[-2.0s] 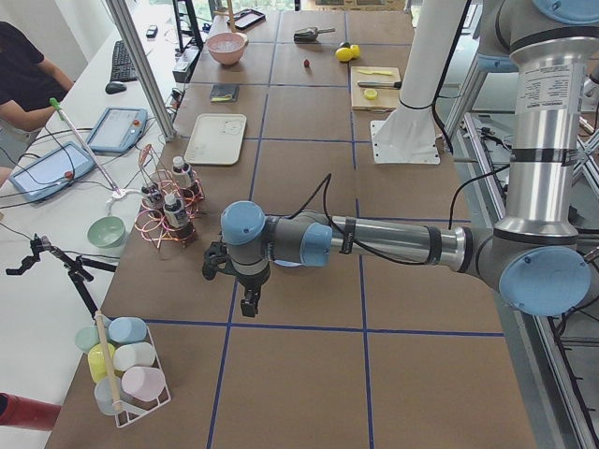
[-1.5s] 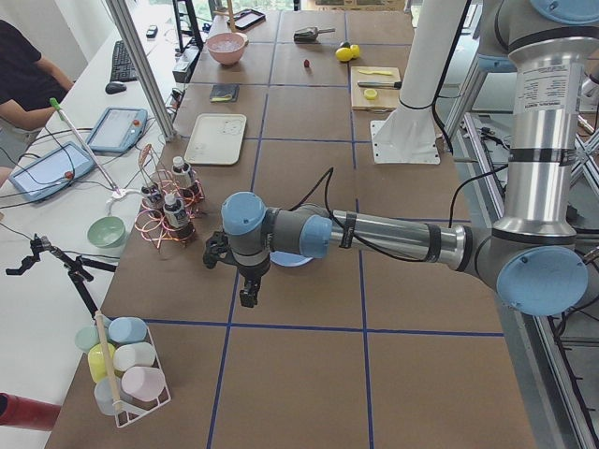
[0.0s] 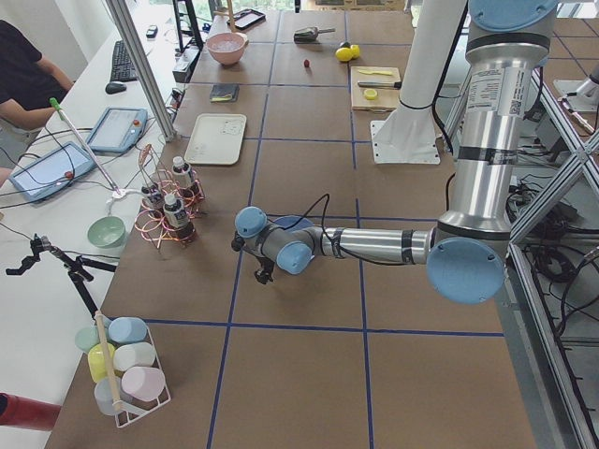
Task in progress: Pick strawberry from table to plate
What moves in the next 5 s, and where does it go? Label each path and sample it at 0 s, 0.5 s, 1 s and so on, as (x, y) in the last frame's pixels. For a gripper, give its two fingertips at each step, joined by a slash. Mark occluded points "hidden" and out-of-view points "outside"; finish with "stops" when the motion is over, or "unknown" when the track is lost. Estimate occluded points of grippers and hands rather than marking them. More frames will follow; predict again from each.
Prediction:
blue plate: (292, 243) (292, 243) (292, 243) (292, 218) (292, 193) (296, 170) (301, 150) (305, 136) stops
robot's left gripper: (271, 279)/(284, 258) (271, 277)/(283, 259) (272, 272)/(284, 253) (277, 262)/(282, 255) (277, 229)/(278, 228) (292, 167)/(292, 166) (305, 150)/(305, 149) (307, 153)/(307, 152) (307, 155)/(306, 144) (307, 151)/(306, 138) (307, 152)/(306, 138)
robot's right gripper: (298, 16)/(297, 10) (298, 17)/(297, 11) (298, 17)/(297, 11) (299, 18)/(298, 12) (299, 19)/(298, 14) (299, 21)/(298, 16) (300, 24)/(297, 19) (301, 25)/(298, 20) (303, 33)/(301, 29) (305, 56)/(304, 48) (308, 67)/(308, 59)

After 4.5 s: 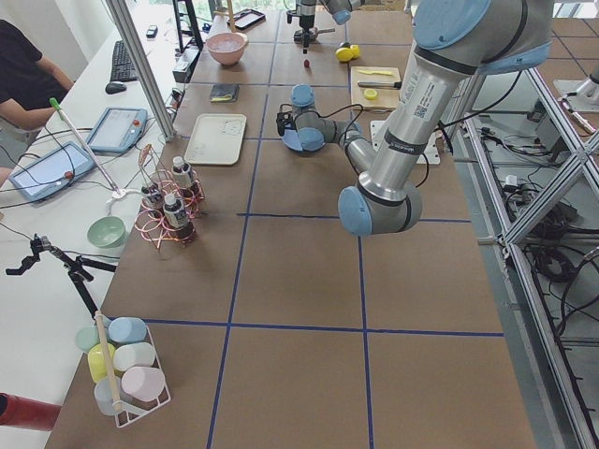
red strawberry: (306, 64) (306, 64) (306, 64) (305, 66) (302, 73) (299, 80) (300, 89) hidden hidden hidden hidden
robot's left gripper: (307, 151)/(306, 138) (307, 152)/(306, 138) (307, 153)/(306, 139) (307, 154)/(306, 140) (305, 153)/(305, 139) (296, 158)/(296, 143) (284, 165)/(285, 149) (277, 172)/(279, 155) stops
robot's right gripper: (305, 56)/(304, 49) (308, 67)/(308, 59) (308, 69)/(308, 61) (307, 70)/(306, 64) (306, 69)/(305, 66) (298, 81)/(299, 79) (303, 113)/(305, 111) (302, 133)/(304, 130) (303, 139)/(305, 136) (303, 141)/(306, 137) (301, 141)/(307, 132)

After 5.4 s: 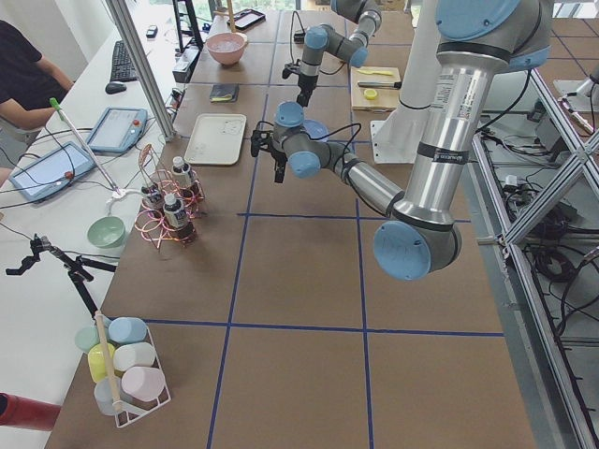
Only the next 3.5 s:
robot's left gripper: (277, 181)/(280, 160) (268, 211)/(275, 189) (256, 247)/(271, 224) (271, 284)/(288, 258) (285, 302)/(297, 272) (282, 313)/(295, 284) (282, 301)/(292, 270) (277, 303)/(287, 272)
robot's right gripper: (298, 121)/(304, 111) (292, 75)/(295, 66) (288, 36)/(289, 27) (298, 18)/(296, 9) (306, 15)/(304, 9) stops

